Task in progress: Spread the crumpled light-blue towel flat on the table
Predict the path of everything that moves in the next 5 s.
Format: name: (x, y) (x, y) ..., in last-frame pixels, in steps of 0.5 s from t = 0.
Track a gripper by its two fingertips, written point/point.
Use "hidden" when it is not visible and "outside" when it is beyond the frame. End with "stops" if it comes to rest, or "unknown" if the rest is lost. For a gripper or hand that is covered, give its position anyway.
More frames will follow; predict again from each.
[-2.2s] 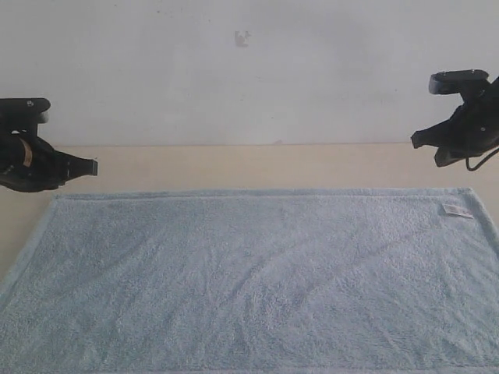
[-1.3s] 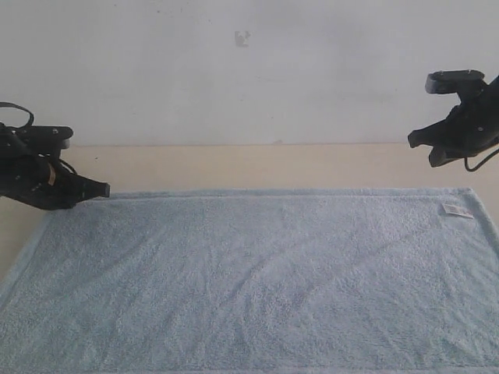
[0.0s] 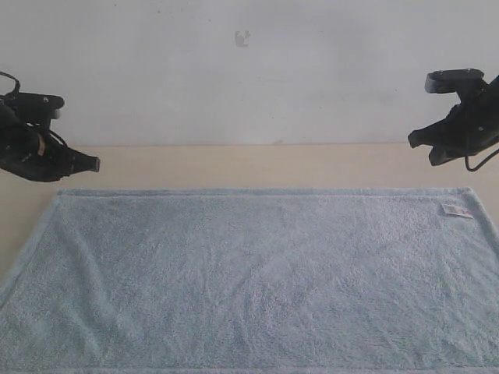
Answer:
light-blue towel: (257, 280) (257, 280) (258, 280) (263, 279) (266, 278) stops
robot's left gripper: (61, 172)/(63, 173) (59, 193)/(61, 193) (59, 193)/(62, 193) (53, 198)/(56, 199) (39, 189)/(42, 190) (38, 174)/(42, 174) (70, 179)/(73, 180) (71, 180)/(74, 180) (72, 179)/(75, 180) (72, 179)/(75, 180) (73, 173)/(76, 174)
robot's right gripper: (432, 162)/(432, 162) (458, 185)/(458, 185) (461, 200)/(461, 200) (477, 200)/(478, 200) (466, 173)/(466, 173) (496, 246)/(496, 246) outside outside outside outside outside

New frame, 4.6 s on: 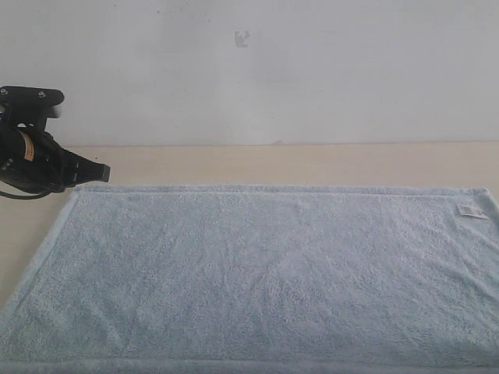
robot's left gripper: (72, 179)/(75, 180) (69, 160)/(72, 160) outside outside outside outside outside outside outside outside outside
robot's right gripper: outside outside outside (486, 103)/(486, 103) outside outside outside outside stops

